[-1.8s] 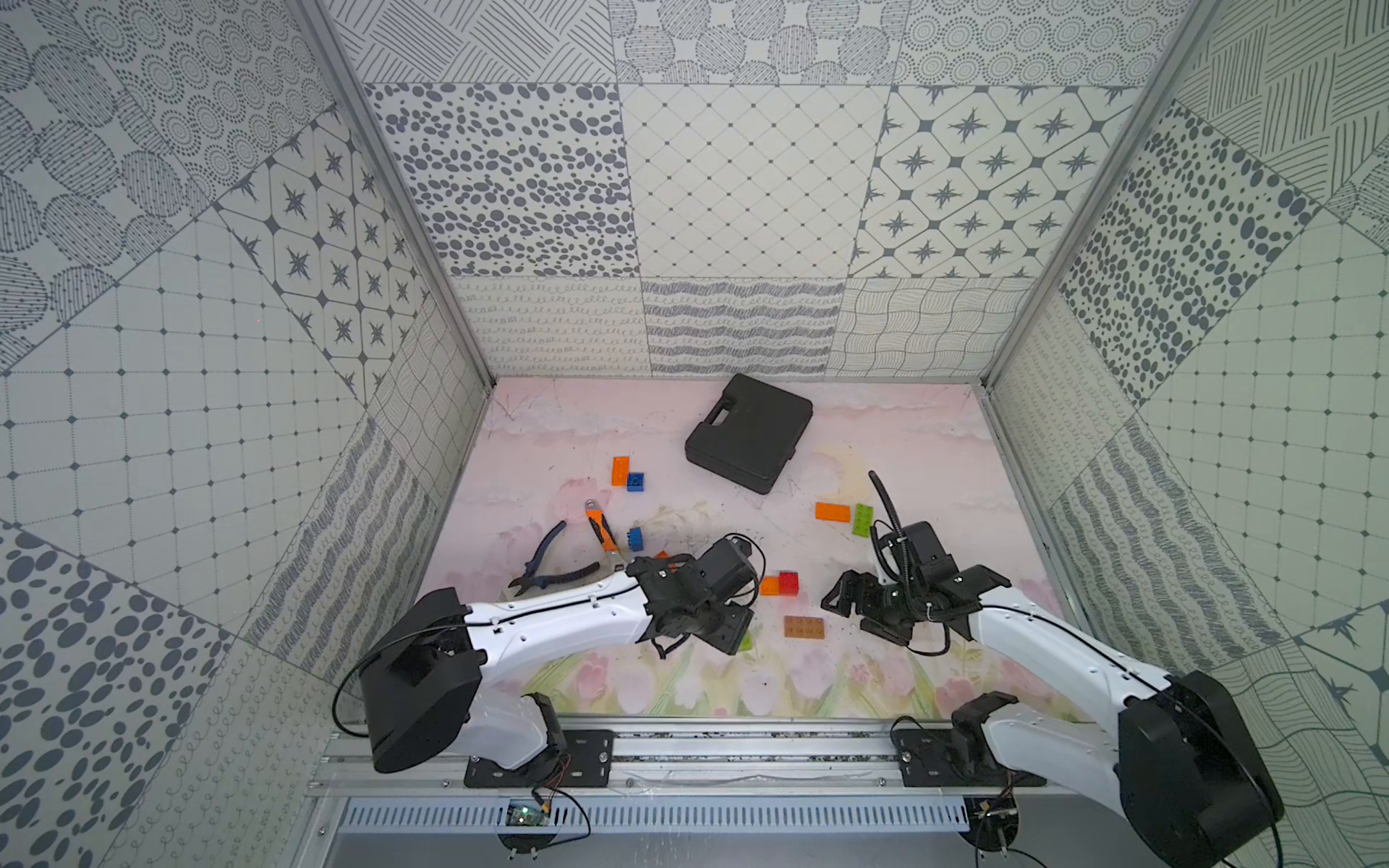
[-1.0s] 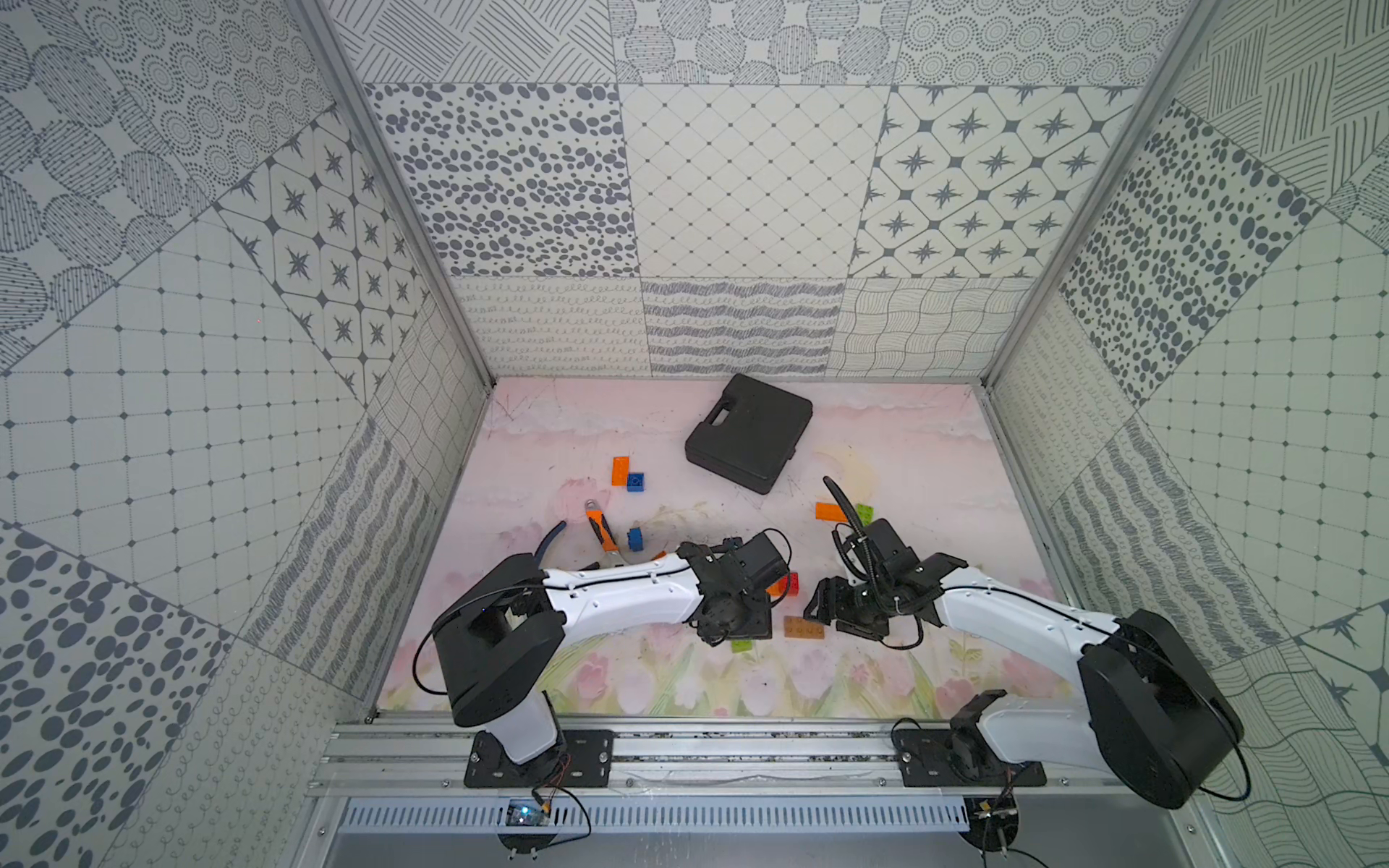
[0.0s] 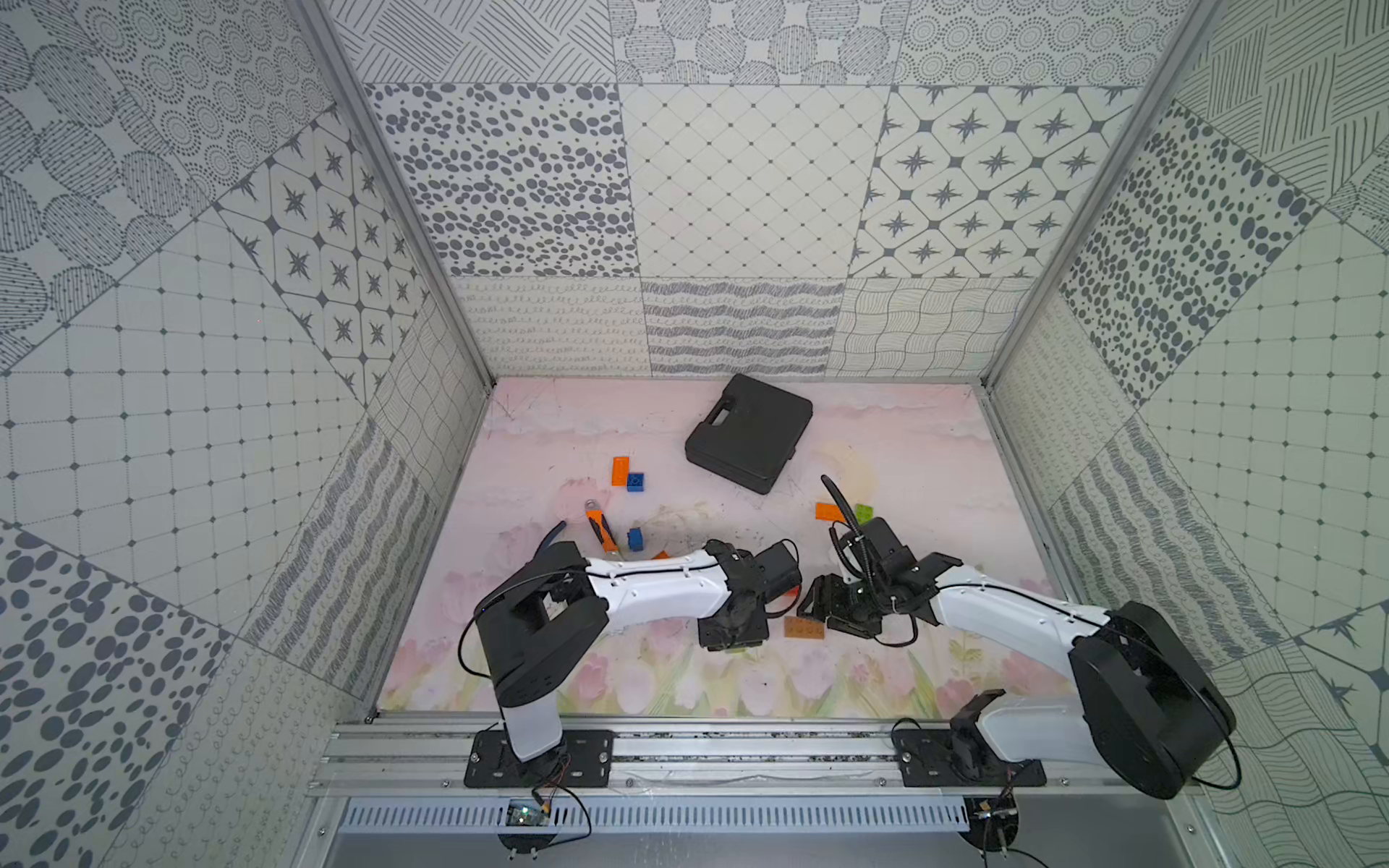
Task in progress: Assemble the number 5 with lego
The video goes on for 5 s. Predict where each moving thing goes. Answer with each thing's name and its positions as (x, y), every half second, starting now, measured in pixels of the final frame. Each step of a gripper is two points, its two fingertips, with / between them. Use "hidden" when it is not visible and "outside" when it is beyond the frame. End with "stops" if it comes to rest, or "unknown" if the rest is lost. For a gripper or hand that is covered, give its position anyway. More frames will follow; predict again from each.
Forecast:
robot's left gripper: (724, 642)/(747, 639) (722, 636)/(742, 634) (721, 626)/(741, 625) (750, 616)/(769, 615) (759, 621)/(779, 620) (761, 624)/(780, 622) (758, 629)/(777, 627) stops
robot's right gripper: (797, 614)/(826, 625) (798, 617)/(825, 629) (775, 617)/(799, 628) (805, 598)/(840, 616) (816, 606)/(853, 626) stops

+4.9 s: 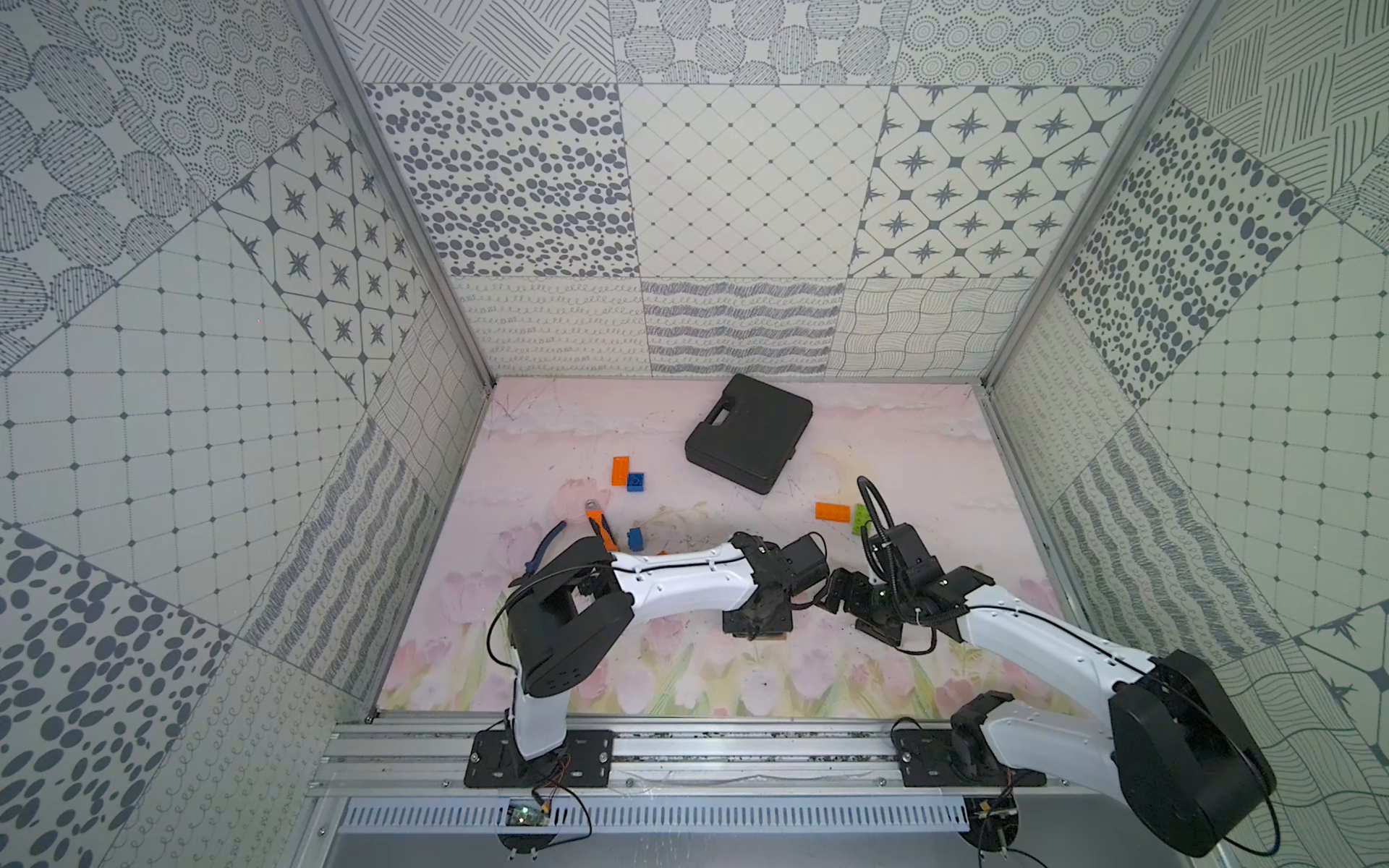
robot's left gripper: (749, 627)/(767, 627) (745, 632)/(764, 632) (745, 615)/(774, 615) (728, 614)/(763, 614) (683, 595)/(723, 590) (648, 587)/(702, 575) (635, 588)/(689, 574) stops
robot's right gripper: (814, 601)/(855, 625) (815, 602)/(857, 626) (822, 586)/(867, 610) (839, 575)/(888, 598) (821, 571)/(864, 586) (763, 610)/(814, 619) (749, 612)/(798, 623) (753, 620)/(792, 626) (748, 624)/(789, 623) (744, 619)/(788, 618) (748, 620)/(776, 620)

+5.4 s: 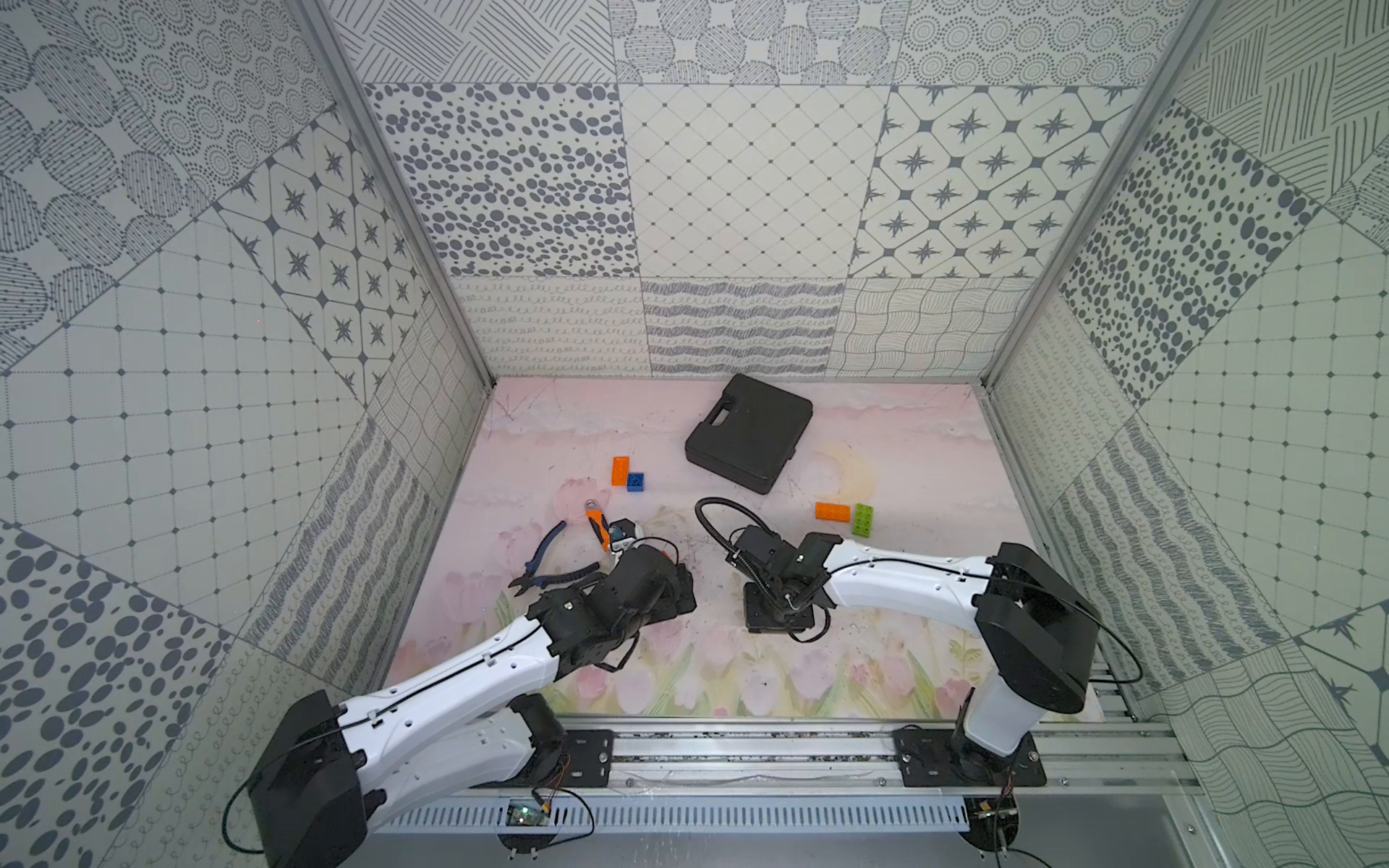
robot's left gripper: (636, 592)/(690, 578) (636, 592)/(690, 577) (636, 593)/(690, 578) (633, 595)/(686, 579) (626, 595)/(680, 578) (629, 591)/(684, 575) (633, 584)/(688, 569) (638, 579)/(693, 568) (686, 569)/(740, 564) (714, 572)/(768, 572) (717, 575)/(771, 575)
robot's right gripper: (750, 623)/(773, 624) (746, 620)/(770, 620) (747, 620)/(766, 620) (751, 623)/(769, 623) (750, 625)/(768, 625) (750, 623)/(769, 623) (751, 611)/(780, 612) (806, 557)/(840, 566) (857, 521)/(885, 533) stops

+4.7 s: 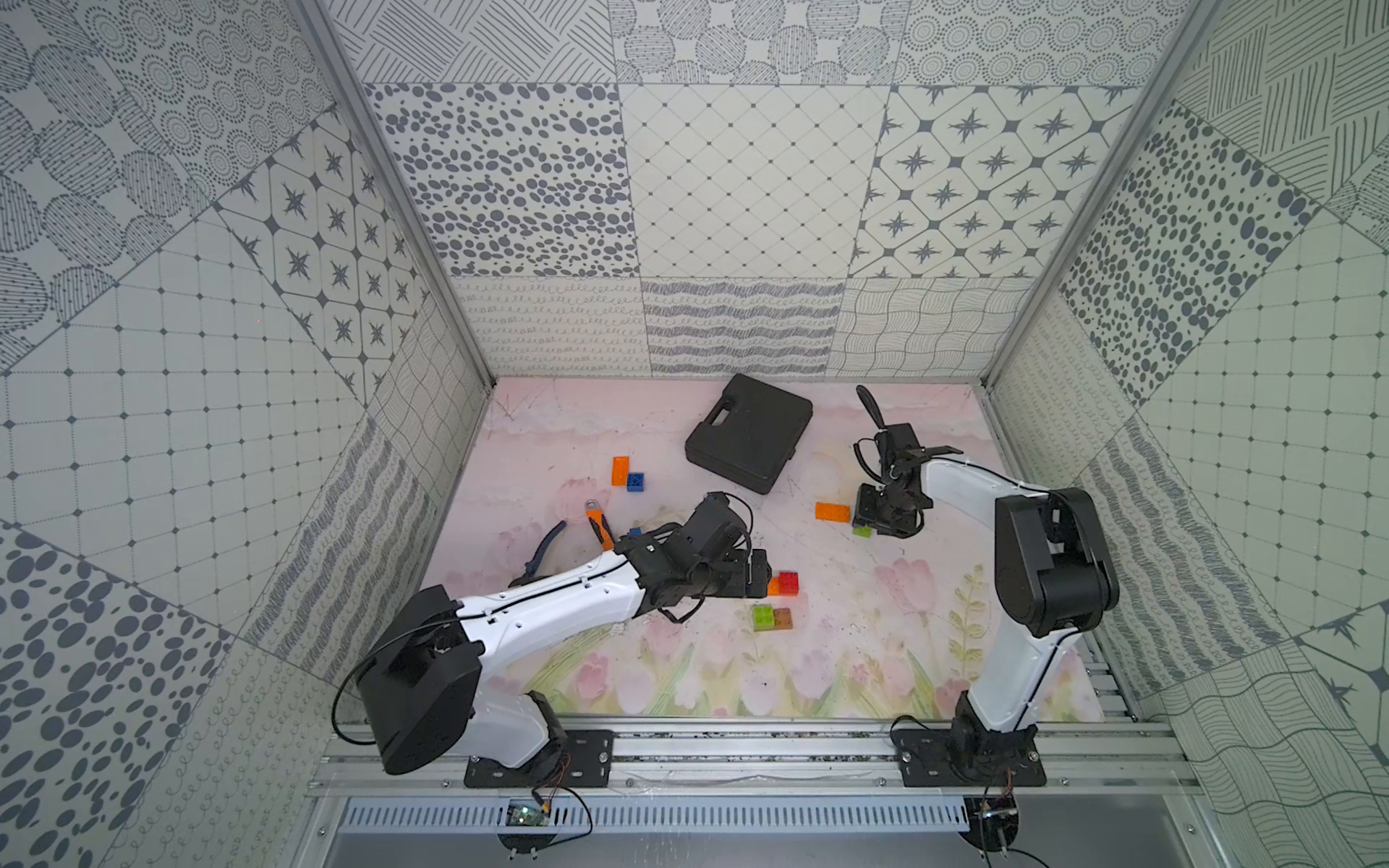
long lime green lego brick: (862, 521) (864, 521) (868, 530) (856, 602) (847, 624) hidden (836, 603) (836, 605) (838, 603) (831, 609) (799, 614)
robot's left gripper: (716, 574)/(770, 575) (717, 575)/(771, 575) (717, 574)/(771, 574) (705, 574)/(759, 574) (702, 574)/(756, 575) (701, 575)/(755, 575) (702, 573)/(756, 573) (704, 572)/(758, 572) (704, 572)/(758, 572) (702, 571)/(756, 571) (683, 586)/(737, 582)
robot's right gripper: (854, 523)/(877, 530) (852, 519)/(876, 525) (857, 526)/(873, 529) (841, 598)/(859, 602) (830, 621)/(857, 630) (813, 631)/(842, 640) (804, 595)/(846, 596) (806, 609)/(853, 600) (814, 608)/(849, 601) (808, 611)/(844, 611) (770, 618)/(807, 617)

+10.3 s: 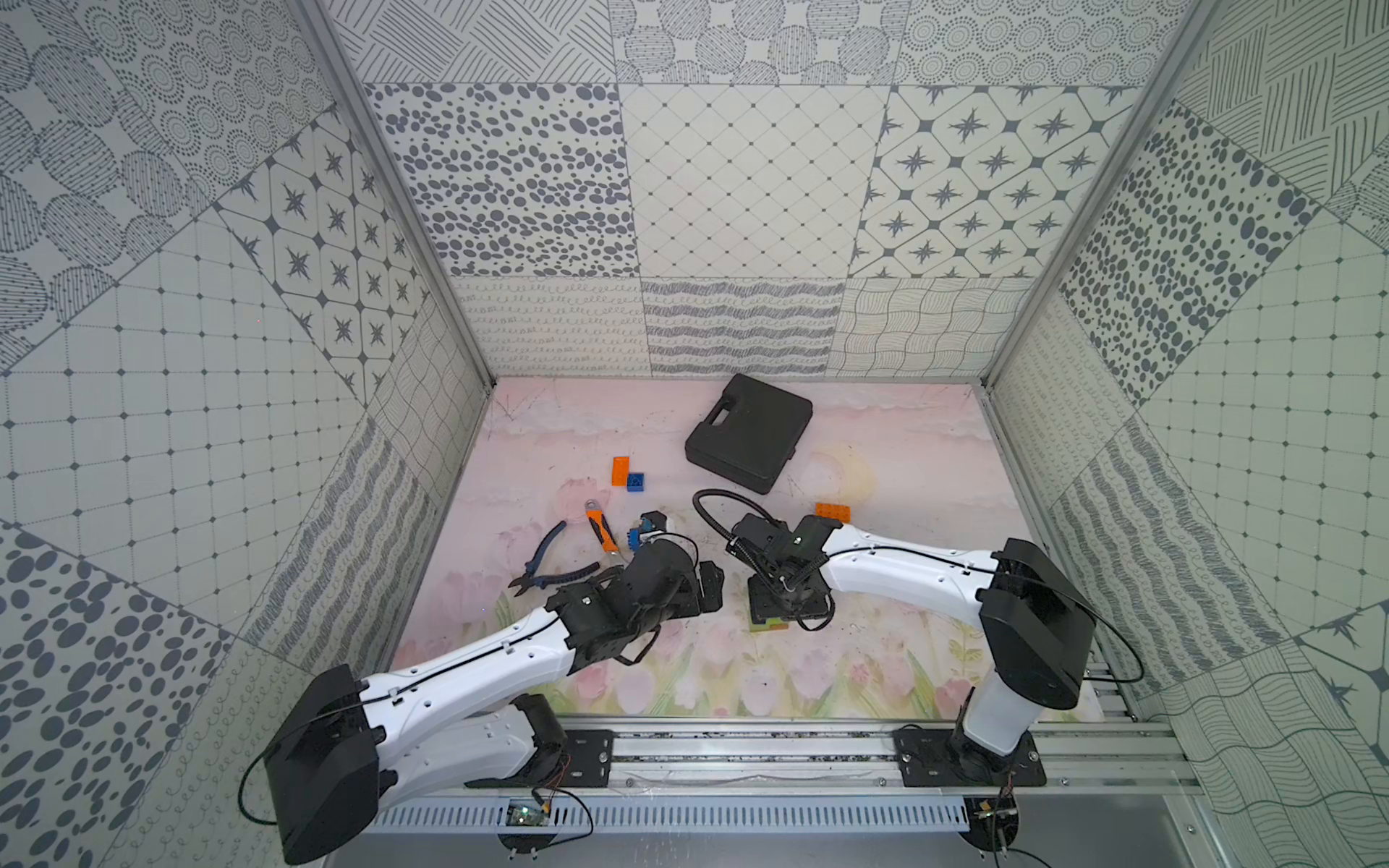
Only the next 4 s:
long lime green lego brick: (768, 618) (768, 618) (768, 618) (768, 618) (767, 619) (772, 613) (780, 593) (783, 580) (779, 577)
robot's right gripper: (760, 612)/(801, 609) (760, 611)/(796, 608) (757, 605)/(800, 603) (746, 616)/(797, 612) (746, 620)/(788, 618) (751, 619)/(789, 617) (769, 584)/(807, 585) (767, 583)/(805, 583) (760, 575)/(797, 575)

